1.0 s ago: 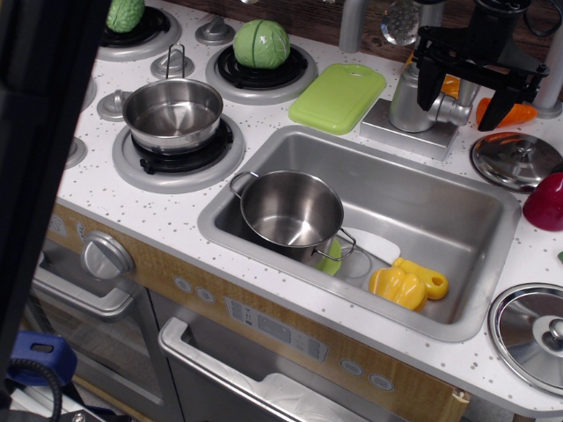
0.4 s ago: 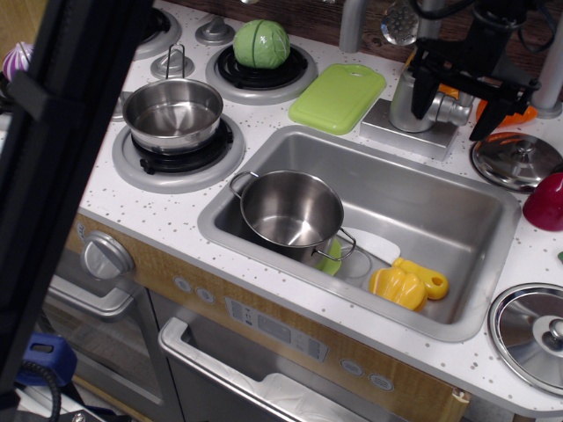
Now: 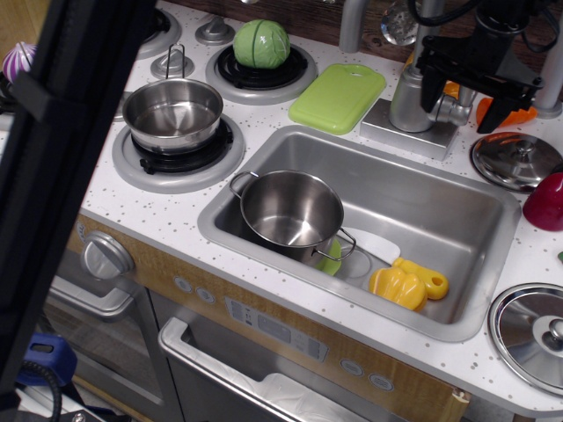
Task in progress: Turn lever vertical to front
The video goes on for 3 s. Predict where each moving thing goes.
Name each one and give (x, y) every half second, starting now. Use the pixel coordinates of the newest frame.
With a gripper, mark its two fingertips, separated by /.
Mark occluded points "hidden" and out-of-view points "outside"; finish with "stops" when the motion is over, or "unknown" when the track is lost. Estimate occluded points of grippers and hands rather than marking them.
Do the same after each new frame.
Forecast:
grey faucet lever: (466, 90) (466, 90) (466, 90) (466, 90) (463, 96) (460, 103) (457, 108)
black robot gripper: (428, 112)/(482, 133) (446, 91)/(501, 114) (453, 47)/(506, 71) (460, 57)/(494, 72) (459, 71)/(486, 81) (454, 86)/(479, 95) (450, 97)/(475, 105)

